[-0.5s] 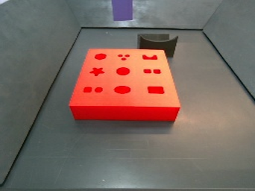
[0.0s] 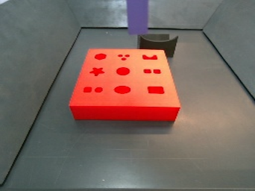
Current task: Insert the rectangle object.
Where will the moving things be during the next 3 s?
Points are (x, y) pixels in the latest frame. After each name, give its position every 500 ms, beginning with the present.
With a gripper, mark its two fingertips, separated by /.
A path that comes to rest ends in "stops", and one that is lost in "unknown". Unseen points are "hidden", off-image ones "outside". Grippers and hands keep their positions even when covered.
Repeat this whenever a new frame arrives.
purple rectangular block: (138, 2) (152, 15) (167, 27) (171, 48) (168, 65) (163, 71) (160, 71)
robot gripper: outside outside (155, 16)/(182, 15) (160, 41)/(185, 40) (159, 60)/(180, 59) (155, 65)/(176, 65) (151, 65)/(173, 65)

